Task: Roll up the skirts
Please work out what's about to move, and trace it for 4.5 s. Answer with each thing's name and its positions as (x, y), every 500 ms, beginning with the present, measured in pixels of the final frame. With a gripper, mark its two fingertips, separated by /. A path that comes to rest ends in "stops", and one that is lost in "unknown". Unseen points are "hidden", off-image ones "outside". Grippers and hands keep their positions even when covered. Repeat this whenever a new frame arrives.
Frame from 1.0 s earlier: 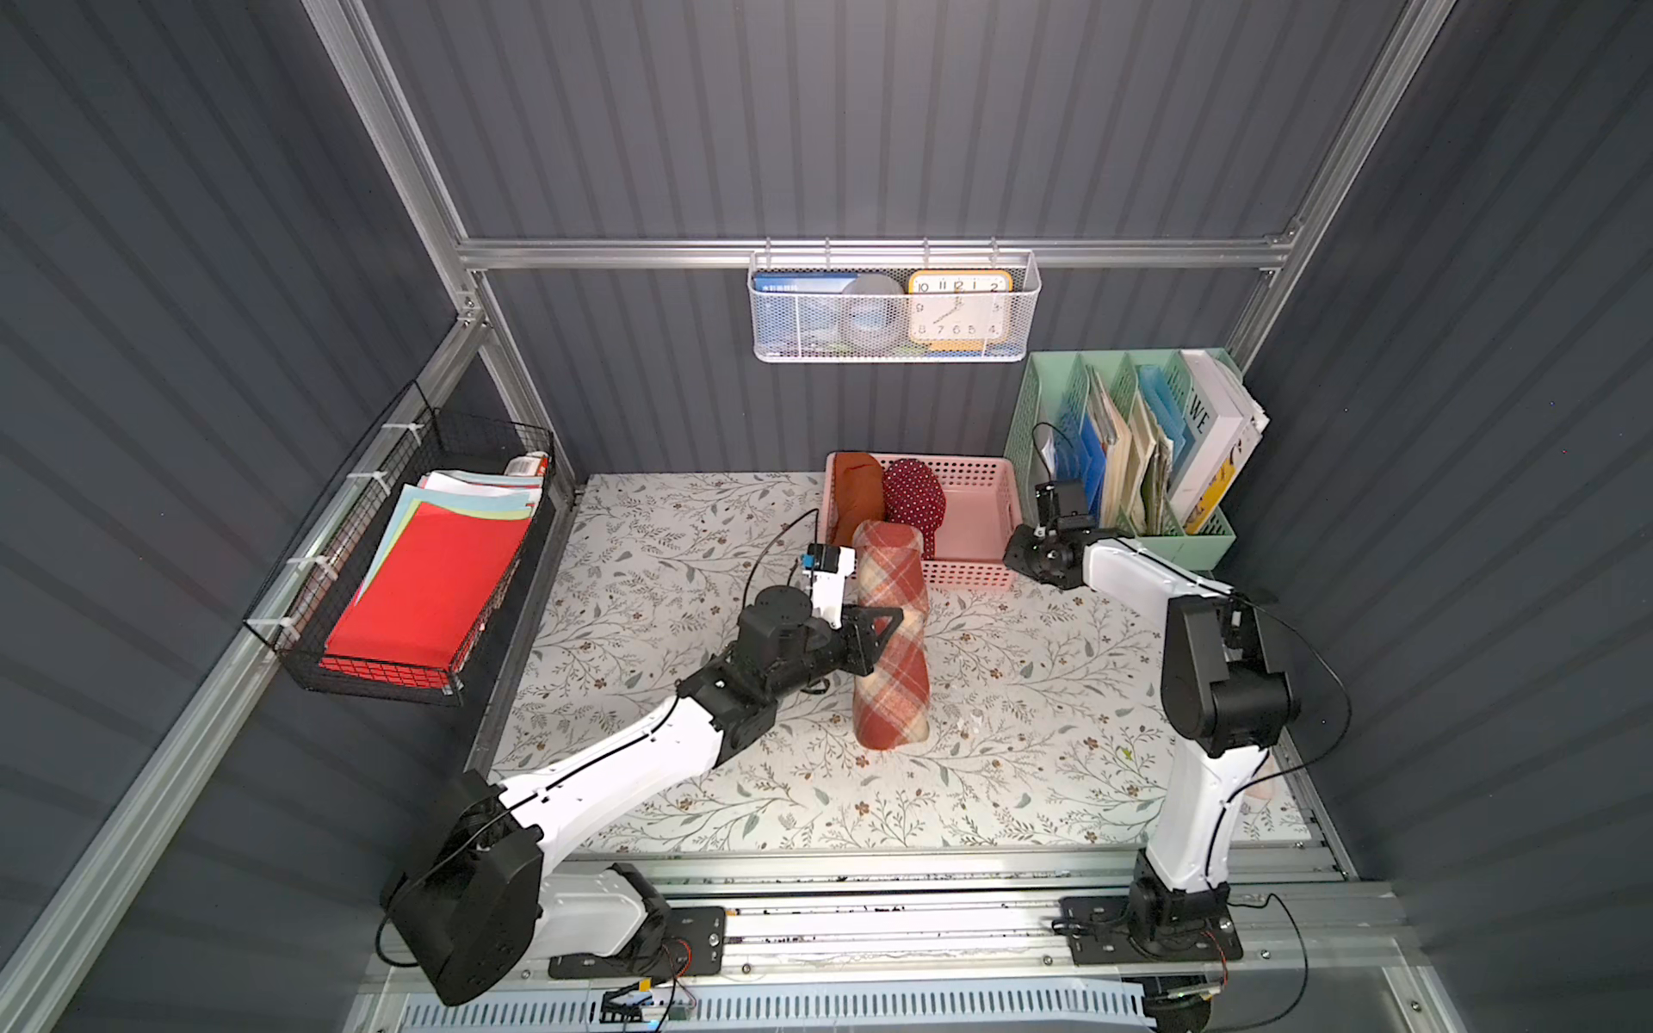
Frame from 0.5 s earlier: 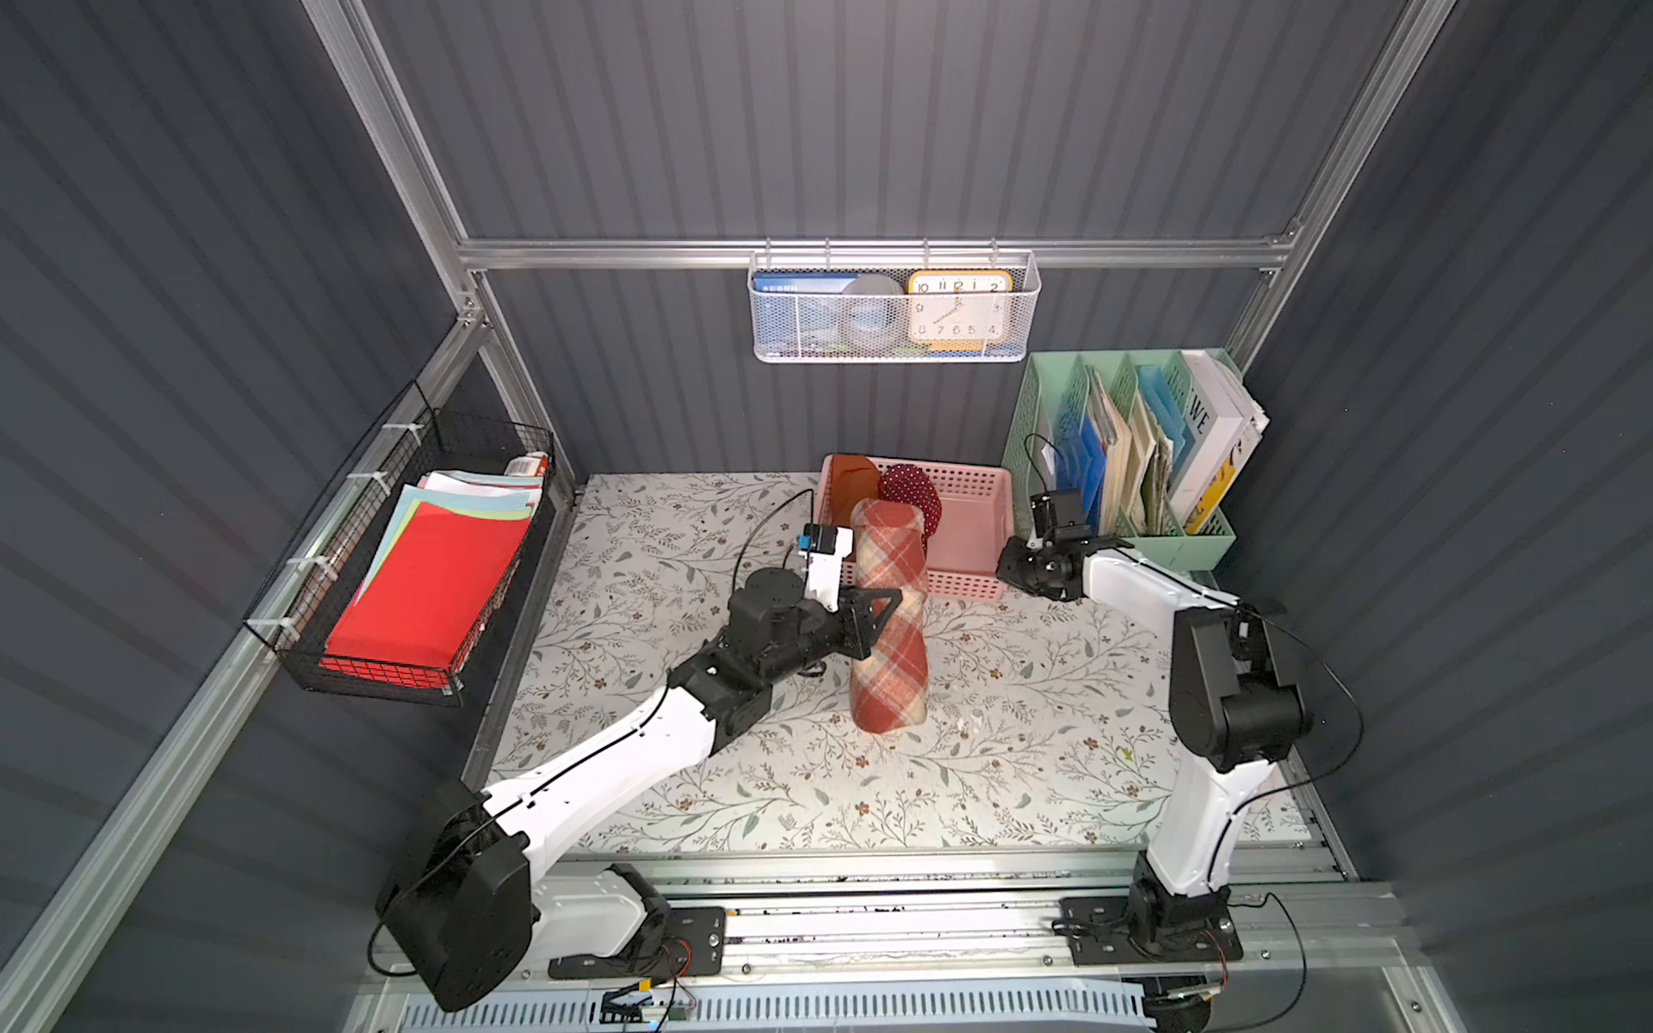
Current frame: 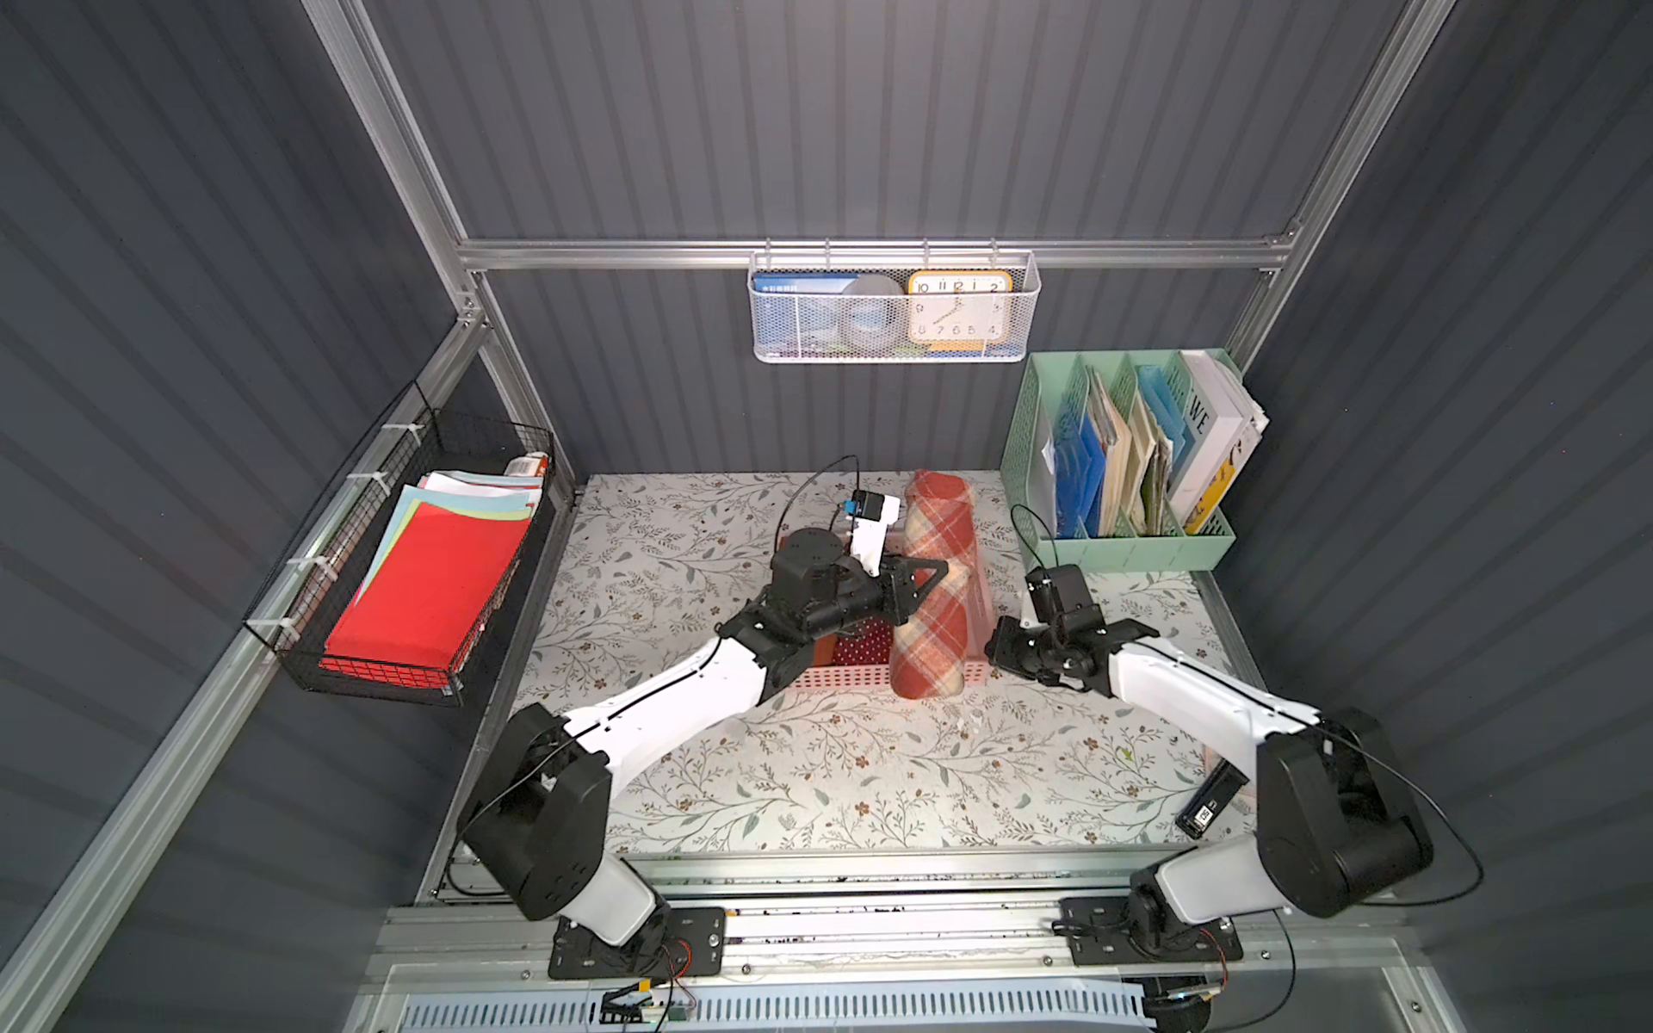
rolled red plaid skirt: (935, 584) (968, 586) (958, 609) (948, 622) stops
robot's left gripper: (936, 563)/(942, 566) (972, 568)/(977, 569) (961, 600)/(967, 600) (946, 615)/(953, 616) (909, 607)/(963, 622) (865, 564)/(929, 577) (716, 553)/(791, 549) (658, 621)/(723, 614) (634, 603)/(695, 592) (631, 599)/(691, 588)
robot's right gripper: (985, 648)/(991, 650) (1008, 672)/(1037, 682) (1060, 698)/(1095, 709) (1058, 701)/(1093, 711) (1058, 698)/(1095, 709) (1043, 687)/(1102, 701) (1058, 599)/(1128, 610) (1059, 632)/(1124, 630) (1053, 613)/(1111, 613) (1046, 617)/(1103, 616)

